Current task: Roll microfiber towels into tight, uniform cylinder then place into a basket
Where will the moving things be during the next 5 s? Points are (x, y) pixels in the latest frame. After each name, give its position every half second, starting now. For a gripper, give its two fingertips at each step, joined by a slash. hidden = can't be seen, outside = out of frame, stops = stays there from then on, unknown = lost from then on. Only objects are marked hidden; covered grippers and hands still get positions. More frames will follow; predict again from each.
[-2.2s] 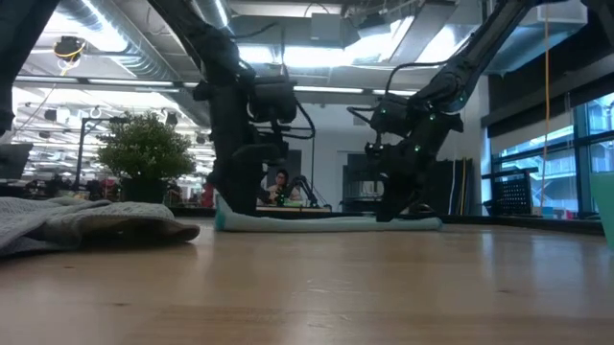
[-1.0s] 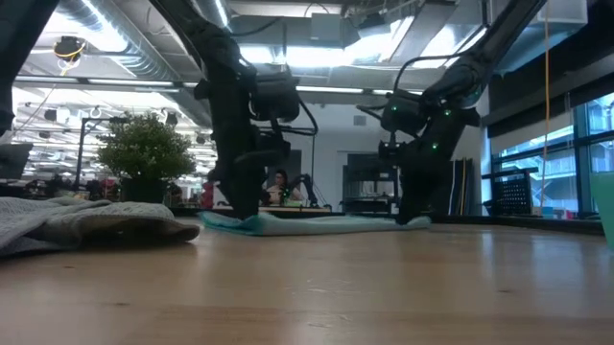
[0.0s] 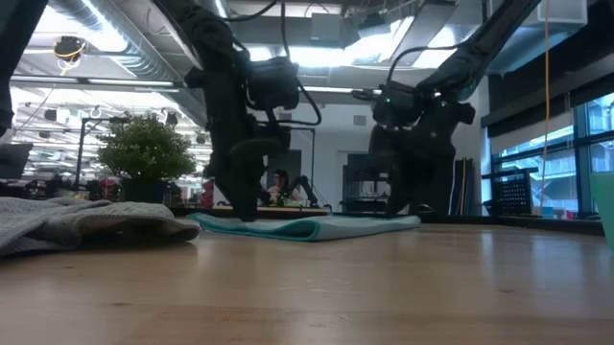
white towel with teal trim: (305, 227) (300, 228) (319, 229) (319, 229) (319, 228) (315, 228) (317, 224) (332, 214) (347, 204) (353, 203) (351, 214)
robot's left gripper: (245, 222)/(250, 222) (250, 227)/(254, 226) (267, 206)/(271, 206) (274, 143)/(278, 141) (266, 144)/(270, 142) (266, 144)/(270, 142) (266, 144)/(269, 142) (254, 130)/(258, 128) (250, 111)/(254, 107) stops
robot's right gripper: (390, 214)/(387, 218) (381, 224)/(380, 226) (369, 200)/(368, 200) (425, 184)/(405, 188) (416, 224)/(394, 221) (404, 244)/(393, 242) (386, 219)/(386, 219) (359, 176)/(358, 176) (364, 174)/(364, 174) (369, 178)/(369, 178) (370, 179)/(369, 178)

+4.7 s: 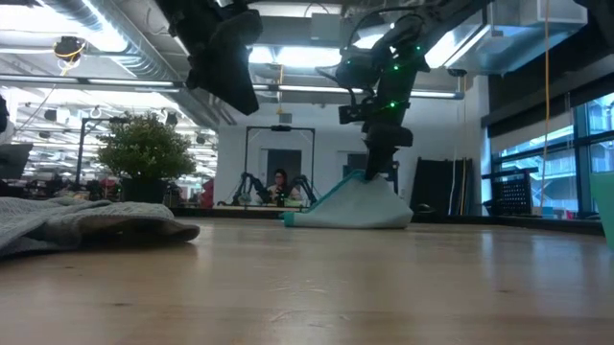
white towel with teal trim: (355, 204) (349, 220) (349, 221) (347, 222) (343, 227) (355, 228) (354, 228) (348, 227) stops
robot's left gripper: (251, 114)/(256, 111) (251, 114)/(256, 111) (251, 114)/(256, 111) (251, 114)/(256, 111) (249, 115)/(254, 112) (247, 116)/(251, 113) (244, 108)/(246, 104) (240, 112)/(238, 107) (243, 118)/(240, 115) (246, 112)/(243, 108) (252, 97)/(248, 91)
robot's right gripper: (369, 178)/(369, 178) (370, 180)/(368, 177) (368, 196)/(367, 197) (383, 228)/(381, 230) (396, 221)/(388, 232) (415, 164)/(399, 173) (461, 235)/(438, 235) (436, 216)/(416, 214) (430, 198)/(413, 199) (440, 206)/(421, 206) (444, 228)/(424, 224)

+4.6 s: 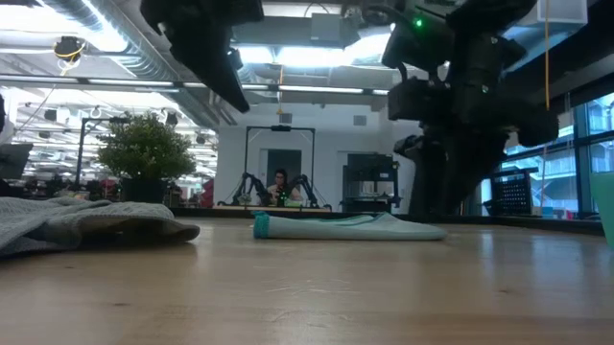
white towel with teal trim: (348, 227) (347, 227) (346, 227) (345, 223) (344, 217) (342, 213) (338, 213) stops
robot's left gripper: (245, 110)/(241, 106) (256, 94)/(253, 87) (258, 92)/(256, 84) (257, 93)/(255, 85) (257, 93)/(255, 85) (257, 94)/(256, 86) (301, 165)/(305, 161) (331, 204)/(340, 201) (330, 193)/(339, 190) (330, 196)/(340, 193) (325, 221)/(335, 219)
robot's right gripper: (446, 212)/(426, 211) (453, 235)/(432, 231) (446, 244)/(432, 239) (434, 230)/(434, 230) (390, 176)/(389, 176) (374, 184)/(374, 184) (369, 179)/(369, 179) stops

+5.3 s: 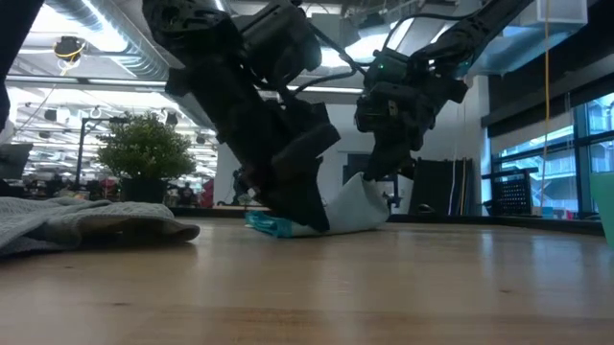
white towel with teal trim: (335, 213) (325, 211) (315, 208) (305, 206) (300, 209) (295, 212) (293, 215) (297, 218) stops
robot's left gripper: (314, 230)/(323, 230) (287, 236)/(294, 239) (288, 222)/(289, 222) (289, 197)/(289, 197) (278, 203)/(278, 202) (262, 199)/(262, 199) (258, 209)/(258, 209) (254, 221)/(254, 221) (254, 222)/(254, 222) (255, 222)/(255, 222) (249, 220)/(254, 219)
robot's right gripper: (367, 178)/(367, 179) (367, 178)/(367, 179) (367, 178)/(367, 179) (357, 180)/(357, 180) (339, 209)/(339, 209) (343, 225)/(344, 226) (345, 227)/(345, 227) (337, 216)/(339, 219) (346, 184)/(345, 190) (350, 222)/(347, 224) (351, 224)/(348, 225)

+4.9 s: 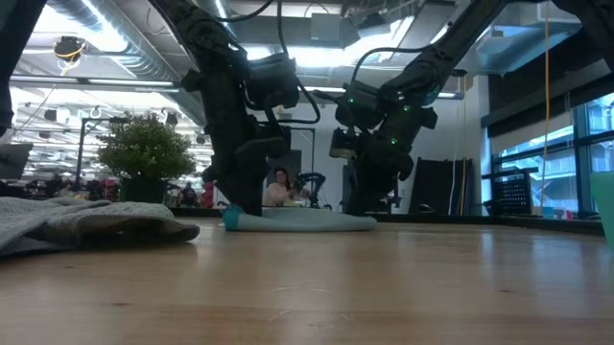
white towel with teal trim: (298, 219) (298, 219) (297, 219) (297, 219) (303, 219) (312, 218) (320, 217) stops
robot's left gripper: (252, 222)/(257, 222) (257, 175)/(262, 173) (254, 138)/(259, 135) (247, 135)/(251, 131) (246, 135)/(251, 131) (246, 135)/(251, 131) (246, 135)/(251, 131) (246, 135)/(251, 131) (246, 134)/(250, 130) (263, 154)/(266, 151) (261, 184)/(263, 184)
robot's right gripper: (351, 224)/(348, 225) (349, 222)/(347, 224) (350, 198)/(347, 200) (360, 200)/(351, 199) (368, 228)/(359, 224) (368, 232)/(367, 232) (382, 197)/(382, 198) (369, 180)/(369, 180) (370, 190)/(370, 190) (362, 194)/(363, 194) (359, 191)/(360, 192)

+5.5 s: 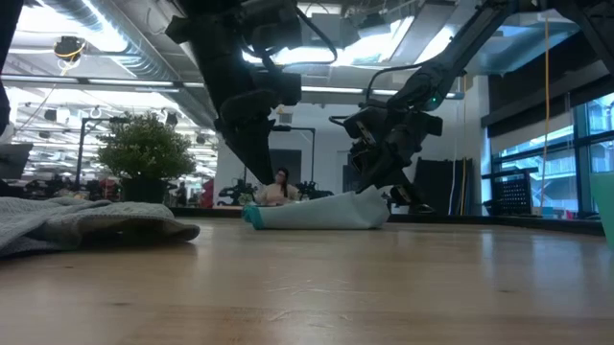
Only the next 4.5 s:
white towel with teal trim: (321, 212) (321, 212) (321, 212) (321, 213) (312, 213) (306, 211) (303, 204) (309, 212) (315, 216) (316, 217)
robot's left gripper: (267, 182)/(269, 182) (269, 200)/(272, 201) (265, 212)/(267, 214) (261, 222)/(261, 222) (263, 206)/(263, 206) (274, 178)/(274, 178) (269, 171)/(269, 171) (267, 195)/(267, 195) (270, 214)/(270, 214) (265, 215)/(266, 215)
robot's right gripper: (359, 191)/(360, 192) (359, 191)/(360, 192) (360, 191)/(360, 192) (360, 192)/(361, 193) (357, 209)/(358, 210) (358, 220)/(359, 221) (361, 222)/(362, 223) (362, 223)/(363, 223) (361, 217)/(363, 219) (360, 191)/(365, 200)

